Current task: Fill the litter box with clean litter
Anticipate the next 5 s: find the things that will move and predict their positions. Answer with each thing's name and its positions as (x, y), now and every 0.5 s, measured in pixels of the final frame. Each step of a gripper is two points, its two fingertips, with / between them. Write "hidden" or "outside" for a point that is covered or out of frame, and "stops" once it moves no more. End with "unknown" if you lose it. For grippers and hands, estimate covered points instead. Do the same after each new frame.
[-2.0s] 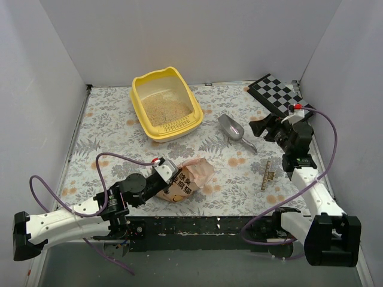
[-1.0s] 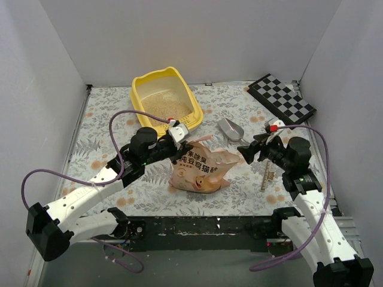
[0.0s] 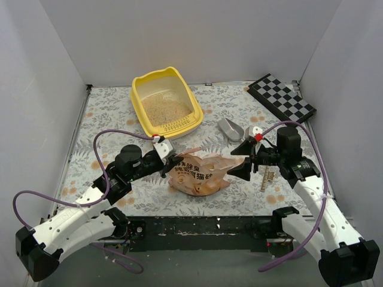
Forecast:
peach printed litter bag: (201, 173) (200, 173) (199, 173) (197, 173) (198, 172) (198, 170) (198, 169) (198, 168) (198, 175) (198, 181) (199, 185)
robot's left gripper: (182, 156)/(183, 157) (182, 157)/(182, 158) (181, 157)/(182, 158) (179, 154)/(185, 163) (157, 149)/(175, 163) (168, 150)/(184, 165) (180, 151)/(188, 160) (186, 158)/(187, 159) (185, 169)/(185, 169) (182, 185)/(182, 185) (180, 192)/(181, 191)
robot's right gripper: (227, 171)/(230, 153) (221, 172)/(225, 156) (214, 169)/(217, 155) (213, 164)/(213, 164) (219, 162)/(219, 162) (219, 163)/(219, 163) (220, 164)/(220, 164) (220, 166)/(220, 166) (221, 174)/(221, 174) (224, 186)/(224, 186) (226, 184)/(228, 184)

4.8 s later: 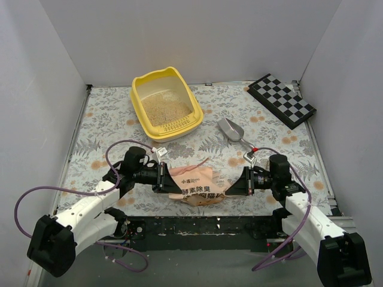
peach printed litter bag: (197, 185) (202, 185) (201, 183) (200, 182) (199, 182) (198, 182) (204, 176) (208, 178) (205, 178) (201, 178) (197, 178)
robot's left gripper: (181, 192)/(181, 191) (181, 190)/(181, 190) (180, 187)/(180, 187) (178, 185)/(179, 185) (177, 185)/(178, 185) (173, 172)/(176, 171) (182, 152)/(185, 156) (194, 164)/(198, 177) (199, 168)/(202, 180) (197, 175)/(197, 176) (186, 171)/(187, 172)
robot's right gripper: (226, 192)/(226, 192) (224, 165)/(230, 158) (208, 192)/(209, 177) (205, 197)/(206, 181) (204, 195)/(206, 181) (206, 187)/(206, 187) (209, 178)/(209, 178) (210, 181)/(210, 181) (211, 182)/(211, 182) (209, 179)/(209, 179) (199, 171)/(199, 171)

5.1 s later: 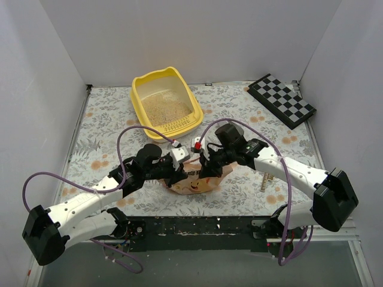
robot's left gripper: (186, 175)/(187, 176) (187, 176)/(188, 177) (187, 176)/(187, 177) (186, 176)/(187, 177) (187, 177)/(191, 183) (191, 170)/(192, 171) (187, 169)/(187, 170) stops
robot's right gripper: (200, 176)/(200, 176) (209, 168)/(211, 157) (213, 173)/(214, 161) (212, 177)/(212, 177) (216, 175)/(216, 175) (220, 170)/(220, 170) (217, 161)/(219, 158) (249, 152)/(257, 152) (274, 167)/(282, 172) (272, 172)/(278, 177) (270, 174)/(274, 177)

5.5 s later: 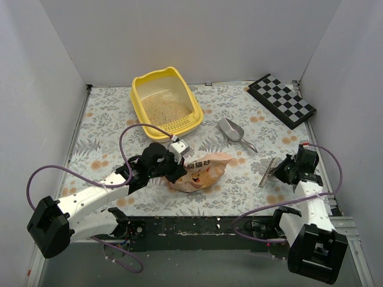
long gold bag clip: (268, 172) (269, 140) (242, 120) (226, 121) (212, 124) (206, 126) (204, 128) (202, 134) (200, 135) (200, 171) (205, 243)
robot's left gripper: (185, 171)/(186, 172) (182, 159)/(191, 168) (195, 129)/(203, 133) (203, 113)/(207, 114) (204, 109)/(207, 110) (204, 108)/(205, 108) (202, 111)/(202, 112) (202, 117)/(202, 118) stops
robot's right gripper: (272, 171)/(272, 171) (272, 140)/(272, 140) (246, 120)/(246, 120) (232, 120)/(232, 120) (216, 123)/(216, 123) (212, 123)/(212, 123) (213, 132)/(220, 124) (209, 131)/(214, 123) (205, 133)/(209, 126) (202, 137)/(204, 133) (203, 140)/(206, 135)

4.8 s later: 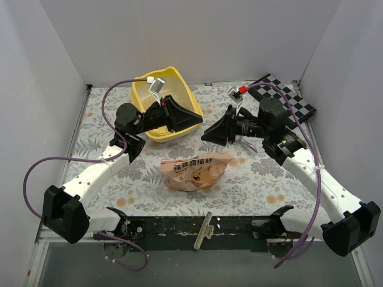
long gold bag clip: (204, 231) (208, 265) (208, 265) (208, 265) (208, 265) (208, 265) (207, 266) (205, 268) (201, 263) (202, 242) (201, 191)
robot's left gripper: (202, 117)/(202, 118) (197, 125)/(199, 128) (186, 156)/(190, 160) (185, 163)/(190, 167) (184, 163)/(189, 167) (184, 163)/(189, 167) (184, 163)/(189, 168) (184, 163)/(189, 168) (184, 163)/(189, 168) (185, 149)/(191, 155) (187, 136)/(190, 139)
robot's right gripper: (201, 137)/(204, 132) (210, 158)/(214, 153) (215, 201)/(219, 198) (218, 233)/(222, 229) (220, 252)/(225, 247) (212, 259)/(218, 255) (211, 265)/(215, 261) (213, 267)/(213, 267) (209, 265)/(209, 265) (208, 244)/(208, 244) (208, 191)/(208, 191)

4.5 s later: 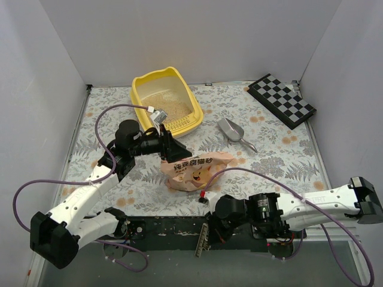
long gold bag clip: (202, 240) (201, 188) (192, 165) (184, 155) (182, 153) (183, 150) (185, 135) (185, 130) stops
robot's left gripper: (186, 147)/(192, 153) (187, 136)/(190, 140) (190, 138)/(188, 144) (190, 139)/(187, 145) (190, 143)/(189, 145) (192, 142)/(192, 143) (190, 121)/(190, 122) (185, 117)/(185, 117) (184, 115)/(184, 115) (184, 115)/(184, 115) (186, 116)/(185, 119)
robot's right gripper: (208, 242)/(208, 242) (207, 187)/(207, 187) (194, 159)/(194, 159) (191, 158)/(191, 158) (189, 155)/(189, 155) (190, 156)/(193, 152) (206, 151)/(213, 142) (199, 134)/(204, 125) (192, 133)/(195, 124) (190, 132)/(192, 124) (189, 128)/(189, 128)

